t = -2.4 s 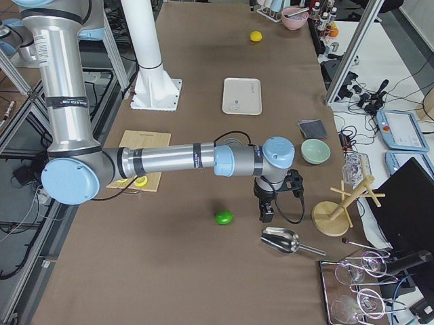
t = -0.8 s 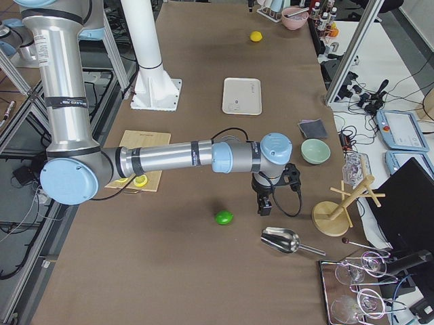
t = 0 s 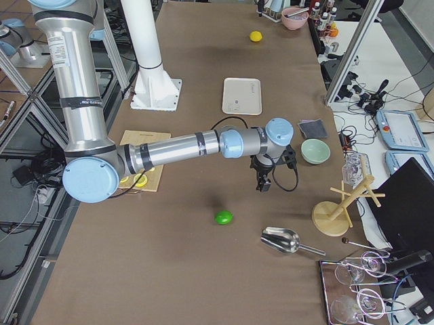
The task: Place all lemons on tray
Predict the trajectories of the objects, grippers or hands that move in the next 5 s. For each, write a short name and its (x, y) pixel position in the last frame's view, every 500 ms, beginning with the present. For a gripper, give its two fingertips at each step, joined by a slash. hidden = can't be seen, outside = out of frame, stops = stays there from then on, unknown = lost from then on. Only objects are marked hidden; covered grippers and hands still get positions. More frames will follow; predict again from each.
yellow lemon: (256, 37) (256, 37) (256, 37) (256, 37) (256, 37) (257, 37) (259, 39) (259, 44) (252, 58) (245, 71) (239, 82)
robot's left gripper: (261, 12)/(259, 17) (266, 21)/(262, 27) (261, 31)/(257, 36) (259, 30)/(254, 36) (256, 33)/(251, 38) (254, 36)/(250, 41) (255, 38)/(253, 42) (255, 48)/(256, 51) (245, 67)/(247, 71) (235, 79)/(237, 82) (236, 76)/(239, 80)
robot's right gripper: (252, 169)/(258, 189) (252, 161)/(258, 180) (251, 162)/(257, 180) stops

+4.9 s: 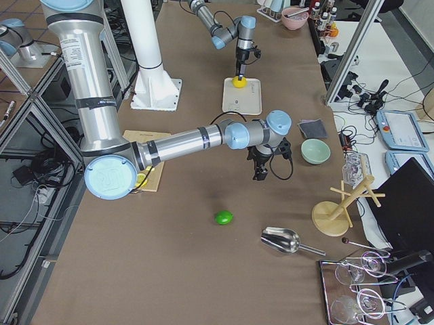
green lemon: (224, 217) (224, 217) (224, 217) (224, 217) (224, 217) (224, 217) (224, 217) (224, 217) (227, 213) (234, 203) (242, 172)
robot's left gripper: (235, 76)/(237, 81) (253, 62)/(257, 66) (266, 40)/(267, 45) (265, 35)/(263, 40) stops
robot's right gripper: (249, 160)/(255, 179) (249, 160)/(254, 178) (248, 161)/(255, 178) (238, 175)/(249, 190) (216, 199)/(227, 217) (213, 209)/(220, 229) (223, 207)/(229, 226) (224, 206)/(229, 225) (223, 208)/(228, 224) (231, 202)/(234, 212) (251, 164)/(254, 173)

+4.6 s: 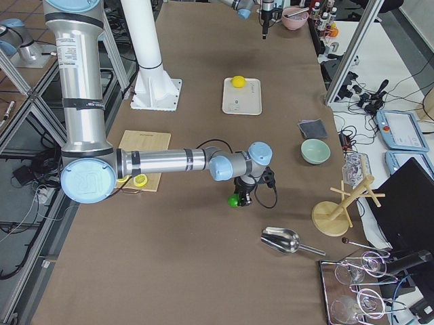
green lemon: (236, 200) (245, 161) (253, 122) (246, 110) (242, 102) stops
robot's left gripper: (264, 35)/(262, 40) (264, 35)/(262, 40) (265, 35)/(263, 40) (264, 35)/(262, 40) (264, 35)/(263, 40) (264, 35)/(263, 40) (264, 35)/(263, 40) (264, 35)/(263, 40) (265, 27)/(265, 31) (262, 9)/(261, 13) outside
robot's right gripper: (236, 193)/(240, 204) (254, 151)/(256, 160) (253, 118)/(254, 125) (245, 101)/(246, 107) (243, 100)/(243, 106) (244, 97)/(246, 108) (251, 96)/(252, 108) (267, 121)/(269, 135) (266, 167)/(271, 186) (247, 205)/(251, 229) (236, 208)/(237, 232)

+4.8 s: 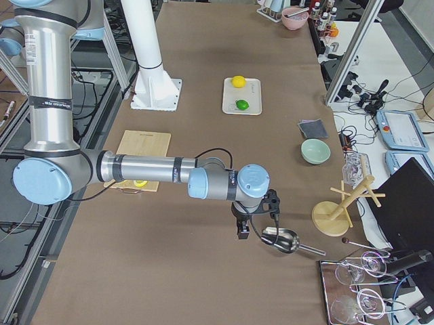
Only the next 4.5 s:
robot's left gripper: outside/(258, 1) outside outside outside outside stops
robot's right gripper: (238, 209)/(240, 233) (234, 207)/(236, 231) (234, 206)/(236, 230) (234, 206)/(236, 230) (234, 206)/(236, 230) (234, 206)/(236, 230) (234, 206)/(236, 230) (235, 205)/(237, 229) (235, 205)/(237, 228) (236, 201)/(238, 224)

